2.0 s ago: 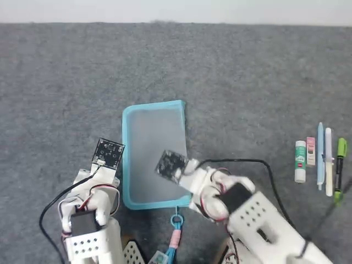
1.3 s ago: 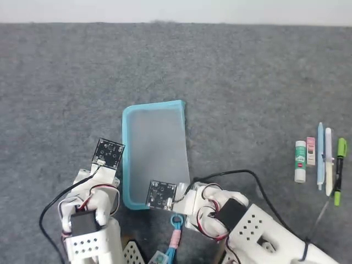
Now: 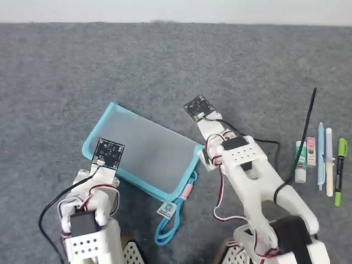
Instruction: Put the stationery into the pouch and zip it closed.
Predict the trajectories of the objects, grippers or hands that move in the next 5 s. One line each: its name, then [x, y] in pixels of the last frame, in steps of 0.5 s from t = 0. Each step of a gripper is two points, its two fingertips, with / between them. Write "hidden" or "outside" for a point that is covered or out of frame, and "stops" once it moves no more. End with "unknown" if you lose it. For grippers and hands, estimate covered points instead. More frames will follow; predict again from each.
blue-trimmed mesh zipper pouch: [143, 152] [143, 152] [139, 148] [136, 145] [136, 145] [137, 146] [139, 146] [147, 143] [164, 136] [167, 125] [193, 145]
left gripper: [103, 184]/[108, 185] [103, 184]/[108, 185] [103, 184]/[108, 185] [103, 184]/[108, 185] [103, 184]/[108, 185] [103, 184]/[108, 185] [103, 184]/[108, 185] [101, 181]/[107, 182] [103, 168]/[109, 169] [133, 140]/[140, 142] [146, 127]/[160, 132]
right gripper: [206, 157]/[213, 151] [186, 187]/[196, 178] [182, 178]/[194, 170] [186, 171]/[193, 166] [196, 164]/[202, 161] [207, 158]/[212, 155] [209, 155]/[215, 153] [215, 146]/[221, 143] [223, 124]/[229, 122] [207, 109]/[212, 106] [167, 145]/[171, 140]

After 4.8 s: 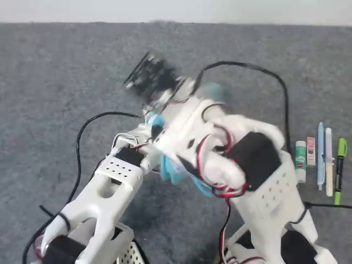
blue-trimmed mesh zipper pouch: [190, 134] [198, 169] [243, 199] [231, 168] [169, 147] [193, 153] [235, 156] [239, 154] [236, 156] stops
left gripper: [156, 129]/[168, 135] [126, 122]/[145, 127] [89, 125]/[109, 122] [71, 139]/[95, 132] [83, 146]/[108, 140] [106, 138]/[134, 133] [114, 138]/[142, 137] [139, 141]/[164, 151] [151, 151]/[172, 167] [156, 154]/[177, 172] [151, 150]/[171, 168]
right gripper: [166, 137]/[170, 133] [168, 159]/[172, 154] [196, 189]/[200, 184] [195, 127]/[201, 123] [130, 121]/[135, 116] [163, 162]/[167, 157] [208, 183]/[212, 178] [203, 183]/[207, 178] [196, 187]/[200, 182] [191, 192]/[195, 188] [194, 189]/[197, 184]

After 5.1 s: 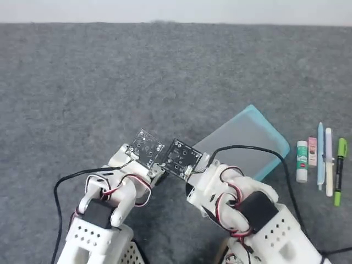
blue-trimmed mesh zipper pouch: [235, 156] [234, 156] [233, 157] [197, 127] [176, 115] [165, 115] [157, 114] [162, 110] [169, 118] [179, 129] [167, 124]
left gripper: [150, 150]/[169, 167] [153, 151]/[172, 168] [159, 154]/[168, 160] [143, 138]/[149, 140] [129, 135]/[135, 136] [120, 139]/[126, 140] [116, 136]/[122, 136] [125, 137]/[130, 138] [126, 137]/[131, 138] [125, 138]/[130, 140] [112, 136]/[118, 135]
right gripper: [194, 188]/[198, 183] [190, 192]/[194, 187] [187, 196]/[190, 191] [201, 178]/[205, 174] [211, 166]/[216, 162] [193, 173]/[199, 164] [173, 165]/[190, 128] [163, 161]/[166, 135] [168, 161]/[176, 139] [169, 174]/[179, 151] [165, 188]/[166, 161]

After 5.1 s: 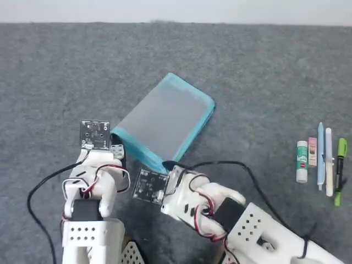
blue-trimmed mesh zipper pouch: [163, 123] [170, 121] [180, 119] [180, 119] [180, 119] [179, 114] [176, 107] [174, 110] [176, 118] [178, 128] [180, 138]
left gripper: [109, 135]/[114, 134] [114, 137]/[122, 137] [122, 139]/[134, 140] [90, 141]/[111, 133] [75, 144]/[94, 133] [84, 141]/[100, 133] [96, 138]/[114, 136] [105, 134]/[134, 136] [117, 134]/[141, 139] [124, 138]/[140, 143] [131, 142]/[139, 147]
right gripper: [163, 190]/[163, 163] [174, 184]/[179, 161] [188, 177]/[202, 157] [184, 186]/[195, 172] [185, 190]/[193, 180] [189, 176]/[194, 170] [192, 160]/[197, 156] [195, 162]/[200, 158] [196, 171]/[200, 166] [194, 183]/[198, 178] [193, 195]/[196, 189]

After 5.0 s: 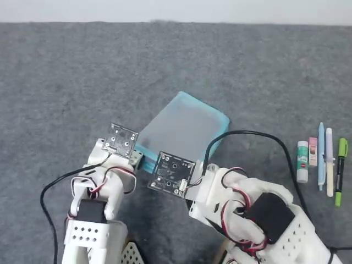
blue-trimmed mesh zipper pouch: [180, 138] [164, 127] [151, 118] [149, 121] stops
green and black highlighter: [340, 172] [340, 172] [340, 172] [340, 172] [340, 172] [340, 172] [340, 172] [340, 172] [342, 172] [346, 165] [314, 164]
left gripper: [131, 142]/[139, 147] [123, 142]/[129, 145] [116, 143]/[122, 143] [115, 145]/[121, 145] stops
right gripper: [193, 195]/[196, 189] [206, 172]/[210, 167] [217, 154]/[221, 149] [225, 168]/[236, 159] [255, 177]/[270, 167] [299, 176]/[314, 171] [330, 173]/[344, 173] [332, 172]/[346, 173] [337, 172]/[346, 172] [344, 167]/[349, 166] [313, 167]/[318, 166]

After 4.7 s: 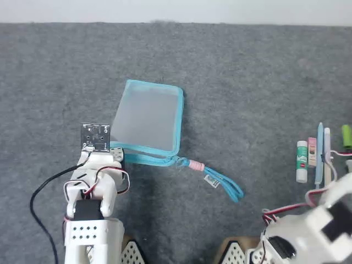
blue-trimmed mesh zipper pouch: [147, 123] [148, 120] [150, 118] [152, 116] [163, 116] [165, 116] [169, 118] [173, 122] [158, 118] stops
green and black highlighter: [349, 161] [292, 166] [234, 171] [189, 172] [191, 146] [188, 134] [186, 134] [184, 135] [180, 117] [182, 114] [182, 114]
left gripper: [113, 146]/[119, 147] [115, 145]/[121, 145] [117, 143]/[123, 144] [120, 142]/[125, 142] [134, 143]/[140, 144] [138, 143]/[144, 145] [139, 144]/[144, 146] [137, 144]/[143, 146] [122, 141]/[128, 142] [124, 144]/[130, 146] [124, 145]/[130, 146]
right gripper: [346, 163]/[351, 163] [292, 170]/[296, 168] [237, 176]/[241, 173] [193, 178]/[197, 173] [194, 154]/[199, 149] [192, 142]/[200, 135] [192, 137]/[203, 128] [204, 137]/[217, 126] [276, 155]/[290, 149] [311, 167]/[325, 165] [322, 168]/[335, 168]

